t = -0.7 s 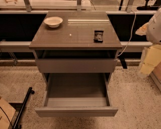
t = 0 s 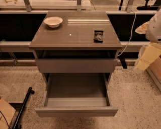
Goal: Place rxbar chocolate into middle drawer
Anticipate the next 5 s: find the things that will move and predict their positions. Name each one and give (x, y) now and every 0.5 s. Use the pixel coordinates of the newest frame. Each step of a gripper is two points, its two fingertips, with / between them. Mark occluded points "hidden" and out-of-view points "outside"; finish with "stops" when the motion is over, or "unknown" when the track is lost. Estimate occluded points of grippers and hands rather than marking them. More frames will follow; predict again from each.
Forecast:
robot gripper with yellow fingers: (136, 71)/(136, 31) (129, 59)/(133, 27) (123, 55)/(130, 27) (115, 54)/(124, 29) (102, 49)/(113, 29) (97, 46)/(109, 28) (92, 43)/(105, 27) (91, 43)/(103, 28) (91, 43)/(101, 29) (92, 41)/(98, 31) (95, 37)/(97, 32)

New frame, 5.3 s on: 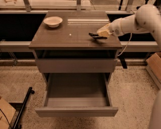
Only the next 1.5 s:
black rxbar chocolate bar: (98, 37) (98, 53) (92, 85) (87, 104)
robot gripper with yellow fingers: (98, 34)/(97, 31) (99, 36)/(98, 33) (100, 39)/(98, 36) (99, 43)/(98, 40)

